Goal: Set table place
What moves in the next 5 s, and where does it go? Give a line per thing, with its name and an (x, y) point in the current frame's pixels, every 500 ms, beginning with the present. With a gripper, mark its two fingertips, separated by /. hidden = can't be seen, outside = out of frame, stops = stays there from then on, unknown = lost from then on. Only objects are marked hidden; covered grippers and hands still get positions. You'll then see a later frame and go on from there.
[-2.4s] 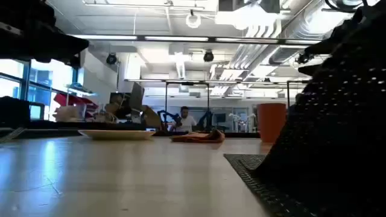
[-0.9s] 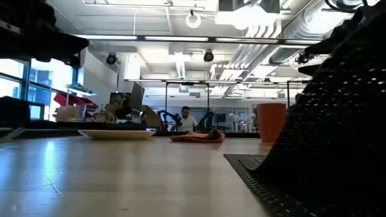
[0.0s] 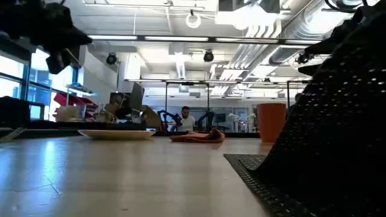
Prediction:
orange and grey utensil: (8, 137) (8, 137) (8, 137) (8, 137) (8, 136) (28, 121) (80, 85) (133, 49) (169, 23) (181, 10) (189, 3)
left gripper: (92, 40)/(81, 43) (34, 81)/(13, 90) (25, 117)/(3, 118) (22, 129)/(2, 130) (16, 131)/(4, 131) (34, 115)/(29, 116) (89, 72)/(85, 74) (144, 30)/(141, 33) (177, 5)/(175, 8) outside outside
right gripper: (298, 69)/(305, 51) (298, 69)/(305, 51) (298, 69)/(305, 51) (298, 69)/(305, 51) (298, 69)/(305, 51) (298, 67)/(303, 47) (298, 61)/(299, 39) (298, 55)/(295, 30) (298, 51)/(293, 25) outside outside

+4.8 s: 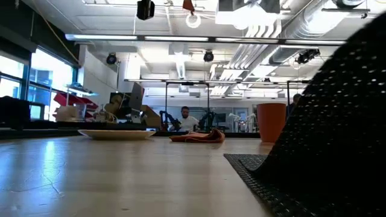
orange and grey utensil: (188, 2) (191, 3) (189, 4) (204, 7) hidden hidden hidden hidden hidden hidden hidden
left gripper: outside outside outside (173, 12)/(168, 0) (156, 20)/(162, 1) (156, 20)/(162, 1) (157, 21)/(163, 1) (157, 20)/(160, 1) (156, 18)/(156, 0) outside outside
right gripper: outside outside outside (214, 15)/(218, 15) (286, 83)/(292, 84) (323, 123)/(329, 123) (325, 132)/(333, 132) (320, 127)/(330, 127) (272, 106)/(280, 106) (192, 116)/(197, 116) (173, 129)/(179, 128)

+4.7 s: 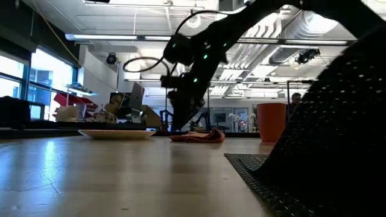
orange cloth napkin: (199, 137) (201, 134) (169, 78) (181, 77) (177, 116) (183, 131) (185, 134) (185, 128) (150, 82) (157, 122) (157, 133)
right gripper: (171, 131)/(178, 131) (175, 127)/(180, 127) (180, 8)/(184, 10) (189, 16)/(195, 16) (167, 71)/(173, 71) (219, 107)/(226, 111) (207, 122)/(220, 126) (200, 106)/(208, 103) (166, 20)/(173, 19) (176, 78)/(183, 84) (170, 82)/(184, 96)

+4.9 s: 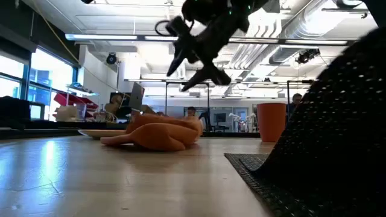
orange cloth napkin: (157, 133) (159, 134) (158, 133) (166, 114) (173, 93) (164, 98) (165, 96) (148, 97) (120, 101) (100, 99) (91, 99)
left gripper: outside outside outside (128, 2)/(125, 0) outside (149, 28)/(146, 19) (155, 26)/(152, 23) (136, 17)/(133, 16) (86, 8)/(81, 9) outside outside
right gripper: (167, 76)/(182, 91) (181, 107)/(192, 114) (189, 113)/(197, 114) (179, 65)/(185, 64) (164, 20)/(169, 20) (163, 20)/(168, 20) (166, 22)/(170, 23) (176, 45)/(183, 50) (184, 96)/(196, 107) (174, 124)/(185, 132) (169, 132)/(176, 135)

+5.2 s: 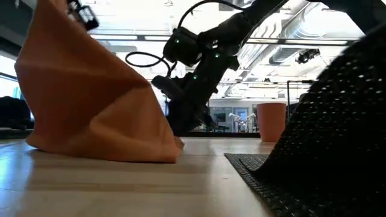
orange cloth napkin: (90, 99) (171, 112) (173, 129) (165, 141) (164, 143) (164, 143) (166, 142) (163, 137) (139, 133) (127, 125) (109, 139)
left gripper: outside (104, 50)/(101, 52) (84, 73)/(81, 76) (83, 55)/(78, 55) (108, 64)/(104, 63) (137, 95)/(131, 95) (161, 128)/(153, 129) (159, 108)/(155, 109) (133, 93)/(128, 94) (95, 75)/(90, 76) (0, 68)/(0, 69)
right gripper: (169, 135)/(174, 136) (257, 83)/(263, 82) (289, 122)/(295, 121) (293, 127)/(304, 128) (286, 124)/(295, 125) (276, 123)/(283, 123) (268, 120)/(274, 122) (261, 118)/(266, 119) (244, 108)/(250, 108) (214, 139)/(221, 140) (223, 144)/(230, 144)

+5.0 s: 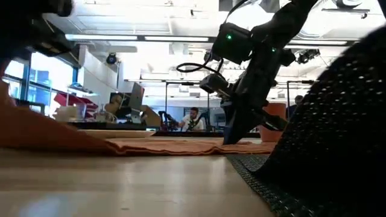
orange cloth napkin: (109, 139) (127, 147) (127, 147) (126, 146) (124, 145) (125, 146) (125, 146) (123, 145) (123, 143) (119, 137) (115, 131)
right gripper: (223, 144)/(230, 144) (240, 142)/(246, 142) (239, 132)/(245, 133) (242, 132)/(247, 133) (242, 132)/(247, 133) (241, 132)/(246, 133) (240, 132)/(245, 133) (242, 132)/(248, 133) (249, 130)/(255, 131) (243, 124)/(248, 125) (237, 118)/(242, 119)

